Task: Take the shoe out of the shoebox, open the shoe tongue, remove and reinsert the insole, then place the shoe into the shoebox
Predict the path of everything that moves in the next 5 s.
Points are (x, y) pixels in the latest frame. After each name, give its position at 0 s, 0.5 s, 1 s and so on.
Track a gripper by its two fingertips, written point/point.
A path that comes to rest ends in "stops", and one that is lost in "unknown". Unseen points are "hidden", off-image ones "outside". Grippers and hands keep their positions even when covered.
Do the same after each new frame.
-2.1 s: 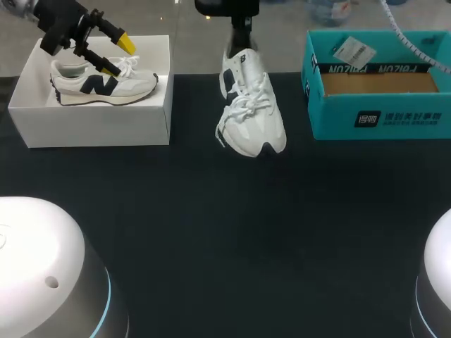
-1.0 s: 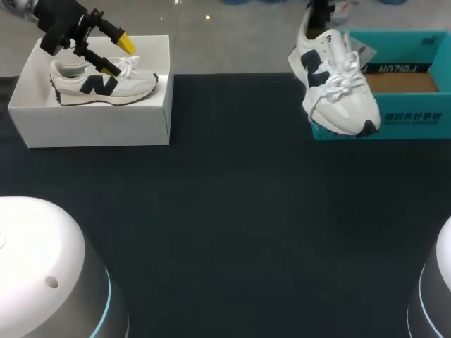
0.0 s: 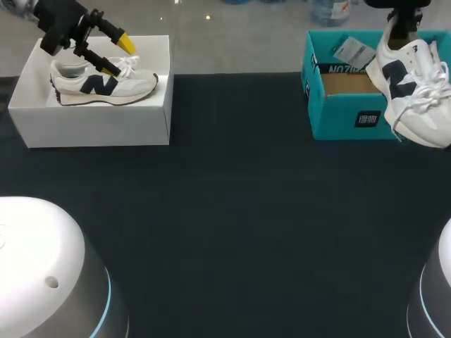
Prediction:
white sneaker with black logo: (416, 89) (430, 83) (447, 77) (450, 75) (450, 77) (430, 68) (409, 58) (407, 62) (404, 66) (401, 70) (393, 86)
robot's right gripper: (392, 43)/(391, 39) (411, 36)/(411, 32) (440, 30)/(440, 26) outside outside outside outside outside outside outside (449, 87)/outside

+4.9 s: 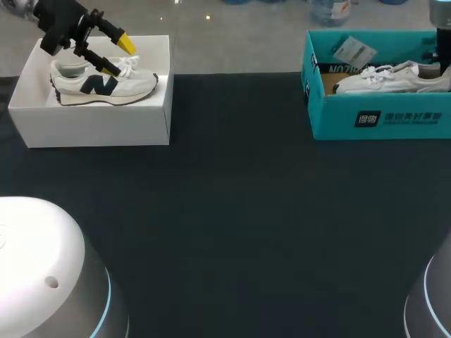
white sneaker with black logo: (395, 84) (389, 96) (388, 99) stops
robot's left gripper: (133, 53)/(120, 74) (133, 53)/(120, 74) (133, 53)/(120, 74) (133, 53)/(120, 74) (133, 53)/(120, 74) (133, 53)/(120, 74) (133, 54)/(119, 73) (113, 40)/(91, 50) (97, 40)/(68, 42) (97, 42)/(66, 45) (95, 42)/(62, 45)
robot's right gripper: outside (443, 100)/(447, 100) (438, 104)/(448, 103) (429, 81)/outside (423, 55)/outside (407, 61)/(444, 62) stops

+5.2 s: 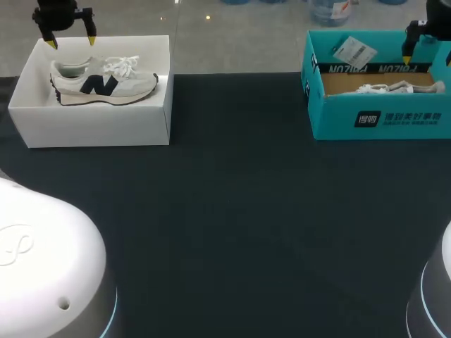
white sneaker with black logo: (103, 82) (103, 82) (103, 82) (103, 82) (103, 82) (103, 82) (103, 82) (103, 82) (104, 82) (101, 72) (96, 51)
robot's left gripper: (92, 44)/(60, 47) (81, 50)/(50, 50) (74, 48)/(43, 49) (72, 52)/(42, 52) (62, 62)/(51, 62) (61, 67)/(47, 67) (63, 74)/(49, 73) (65, 84)/(52, 83) (61, 85)/(54, 84) (57, 71)/(51, 70) (50, 43)/(44, 43)

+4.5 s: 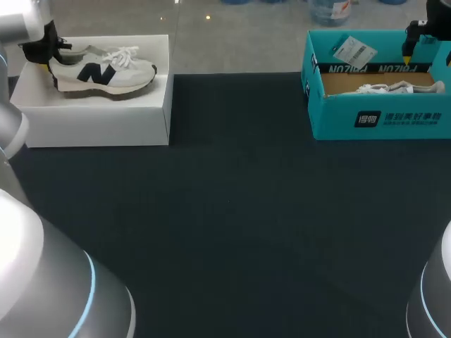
white sneaker with black logo: (101, 72) (96, 51) (91, 30) (88, 14) (94, 18) (102, 20) (112, 28) (123, 38) (130, 45) (136, 49) (150, 66)
robot's left gripper: (57, 71)/(51, 70) (50, 43)/(44, 43) (40, 24)/(34, 24) (40, 23)/(34, 24) (47, 30)/(41, 30) (52, 31)/(45, 32) (60, 40)/(53, 41) (73, 51)/(66, 51) (73, 53)/(66, 54) (78, 59)/(71, 60) (90, 78)/(83, 79)

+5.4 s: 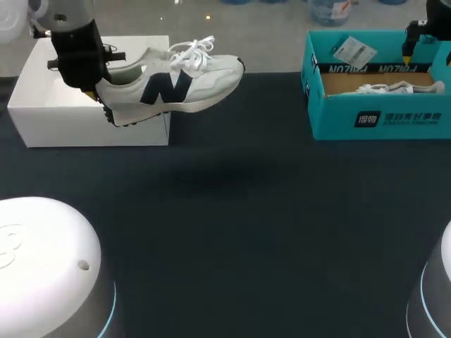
white sneaker with black logo: (168, 84) (187, 108) (207, 146) (221, 151) (224, 149) (230, 157) (237, 190) (240, 206) (241, 212) (241, 218) (241, 218)
robot's left gripper: (105, 97)/(98, 98) (124, 122)/(116, 123) (140, 155)/(133, 156) (155, 160)/(148, 161) (158, 158)/(151, 159) (163, 165)/(156, 165) (173, 195)/(166, 195) (178, 221)/(171, 221) (184, 228)/(172, 229) (196, 211)/(159, 221) (177, 195)/(140, 210)

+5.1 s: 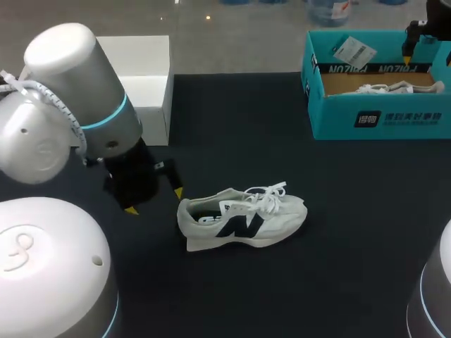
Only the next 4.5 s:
robot's left gripper: (176, 195)/(139, 210) (165, 187)/(131, 208) (141, 176)/(114, 206) (129, 178)/(106, 209) (132, 176)/(108, 207) (120, 168)/(102, 199) (111, 181)/(101, 213) (117, 193)/(107, 225) (117, 195)/(109, 228) (121, 194)/(115, 226)

